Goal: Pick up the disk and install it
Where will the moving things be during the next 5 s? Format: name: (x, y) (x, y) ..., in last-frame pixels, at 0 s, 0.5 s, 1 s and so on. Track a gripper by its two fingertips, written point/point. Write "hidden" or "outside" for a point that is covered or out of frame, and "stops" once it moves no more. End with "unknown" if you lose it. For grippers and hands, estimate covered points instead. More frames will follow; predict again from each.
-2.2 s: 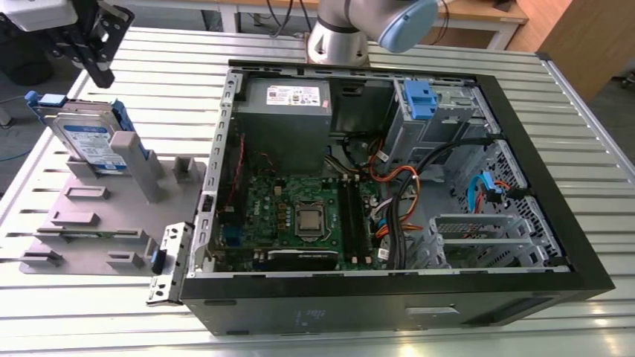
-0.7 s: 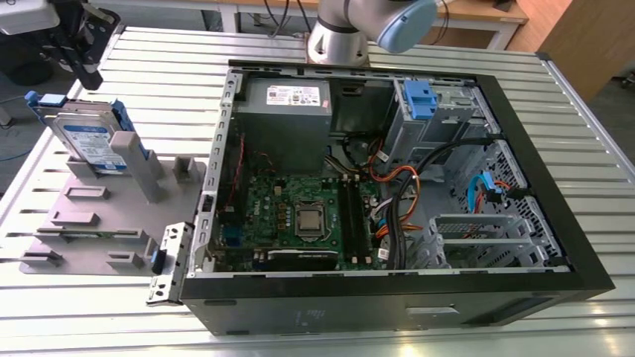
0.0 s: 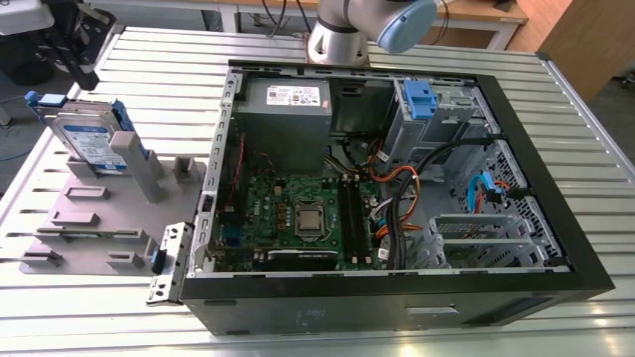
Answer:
black robot gripper: (86, 88)/(93, 86) (85, 89)/(92, 87) (84, 89)/(91, 87) (84, 90)/(91, 88) (82, 91)/(88, 89) (77, 94)/(84, 91) (72, 96)/(79, 93) (67, 98)/(74, 95) stops

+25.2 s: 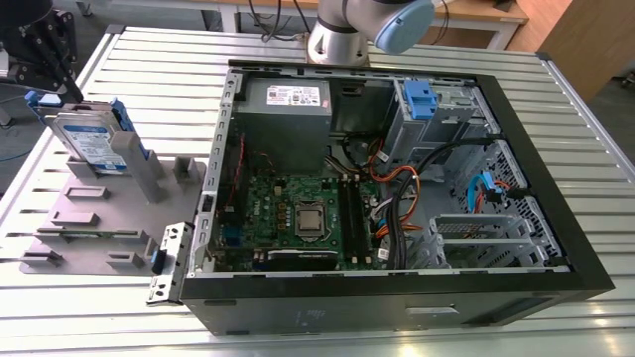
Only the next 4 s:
black robot gripper: (76, 103)/(79, 99) (76, 103)/(79, 99) (75, 104)/(80, 98) (70, 109)/(81, 93) (66, 113)/(82, 88) (70, 117)/(85, 93) (73, 122)/(88, 97) (76, 126)/(91, 101) (78, 129)/(92, 104)

